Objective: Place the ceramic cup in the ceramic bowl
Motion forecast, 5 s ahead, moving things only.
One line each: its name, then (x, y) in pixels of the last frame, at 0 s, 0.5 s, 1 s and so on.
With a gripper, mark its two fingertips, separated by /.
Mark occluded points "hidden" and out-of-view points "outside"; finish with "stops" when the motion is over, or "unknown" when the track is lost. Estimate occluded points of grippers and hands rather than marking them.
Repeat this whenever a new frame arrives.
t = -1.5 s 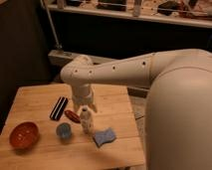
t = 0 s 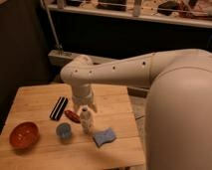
robot's right gripper: (75, 112)/(96, 110) (75, 112)/(96, 110) (75, 111)/(96, 109) (65, 99)/(89, 94) (41, 121)/(67, 109) (47, 124)/(67, 111) (51, 127)/(69, 113) (51, 132)/(69, 118) (50, 138)/(67, 123) (49, 140)/(66, 125) (49, 142)/(65, 127)

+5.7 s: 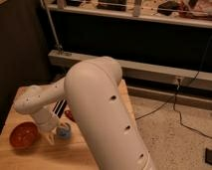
blue ceramic cup: (64, 132) (64, 131) (64, 129) (56, 126) (41, 123) (25, 120) hidden hidden hidden (24, 134) (25, 135)
robot's right gripper: (51, 145)/(66, 129) (52, 143)/(65, 131) (58, 137)/(60, 135) (57, 118)/(59, 117) (41, 114)/(43, 113) (18, 127)/(19, 125) (16, 128)/(17, 126) (21, 127)/(22, 126) (19, 138)/(19, 136) (16, 145)/(21, 136) (12, 153)/(26, 129)

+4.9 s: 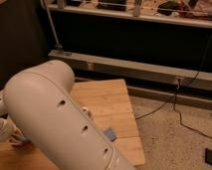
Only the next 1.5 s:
robot's right gripper: (13, 153)/(25, 131) (13, 151)/(30, 127) (8, 143)/(27, 119) (11, 127)/(32, 104)

